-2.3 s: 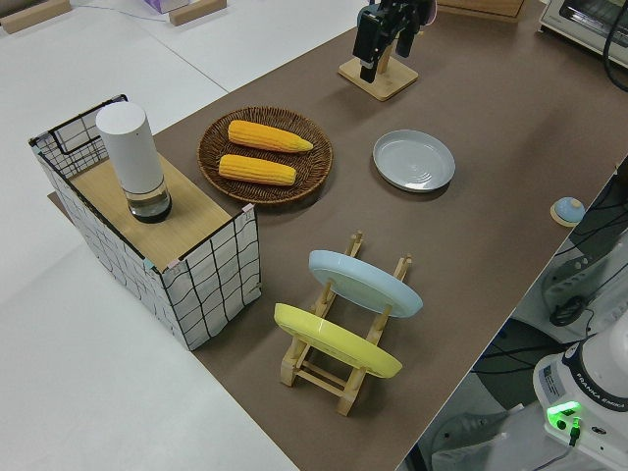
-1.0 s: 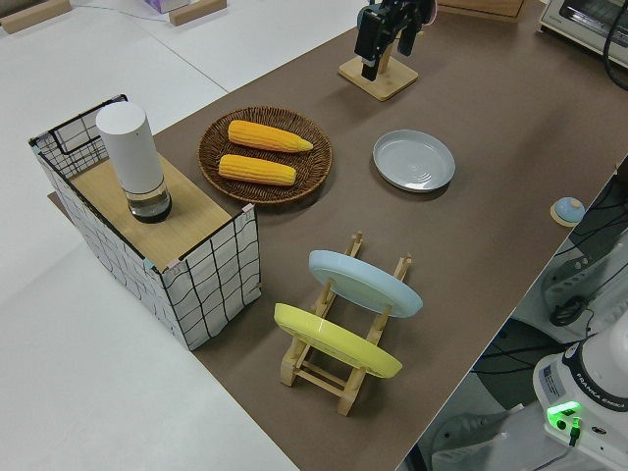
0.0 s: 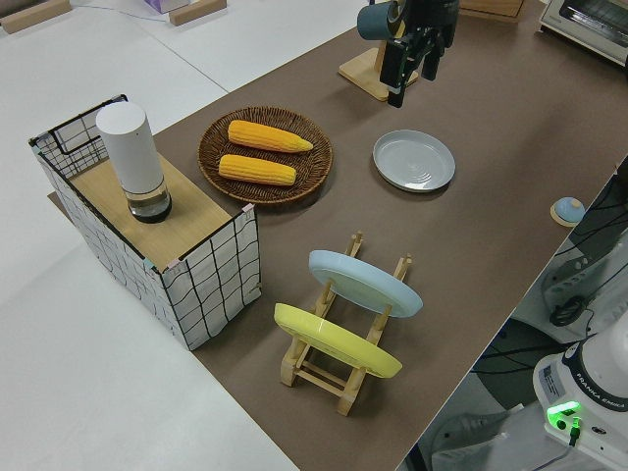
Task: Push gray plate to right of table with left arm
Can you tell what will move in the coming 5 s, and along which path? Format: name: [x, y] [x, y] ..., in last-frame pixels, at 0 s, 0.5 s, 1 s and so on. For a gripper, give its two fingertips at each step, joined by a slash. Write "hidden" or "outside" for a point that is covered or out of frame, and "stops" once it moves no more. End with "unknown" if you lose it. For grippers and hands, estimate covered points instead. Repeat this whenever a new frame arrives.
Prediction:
black robot gripper: [394, 105]/[429, 79] [403, 113]/[436, 86] [406, 132]/[439, 104] [406, 157]/[439, 129] [407, 183]/[440, 153] [400, 194]/[433, 165] [397, 198]/[429, 171] [397, 199]/[425, 175] [399, 196]/[418, 179] [402, 192]/[412, 182] [410, 184]/[415, 179]

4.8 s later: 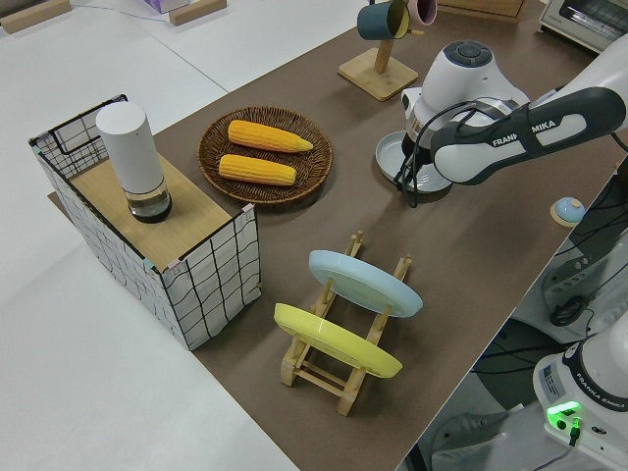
gray plate: [416, 162] [433, 149] [450, 136] [466, 123] [479, 109] [492, 95] [497, 90] [500, 86] [503, 83] stops
black robot gripper: [403, 189]/[408, 184] [421, 176]/[425, 171] [438, 162]/[443, 158] [455, 148]/[459, 144] [471, 133]/[475, 129] [487, 118]/[490, 114] [492, 113]/[498, 107] [494, 112]/[503, 102] [497, 110]/[508, 98] [496, 108]/[514, 89] [492, 105]/[516, 80]

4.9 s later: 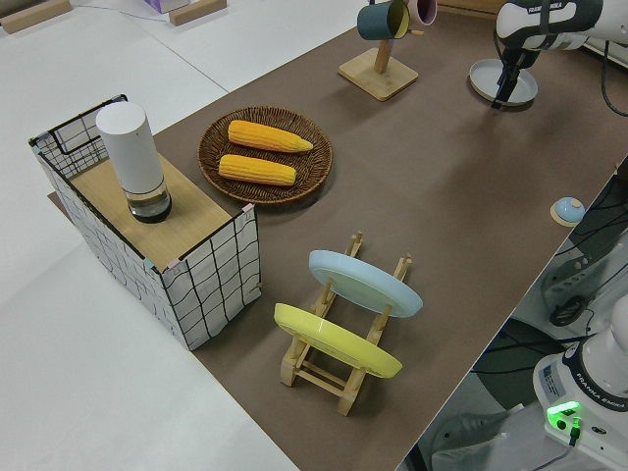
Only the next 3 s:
black robot gripper: [496, 107]/[519, 82] [482, 99]/[507, 74] [468, 90]/[494, 66] [444, 91]/[468, 67] [411, 94]/[441, 71] [381, 93]/[418, 71] [368, 87]/[408, 67]

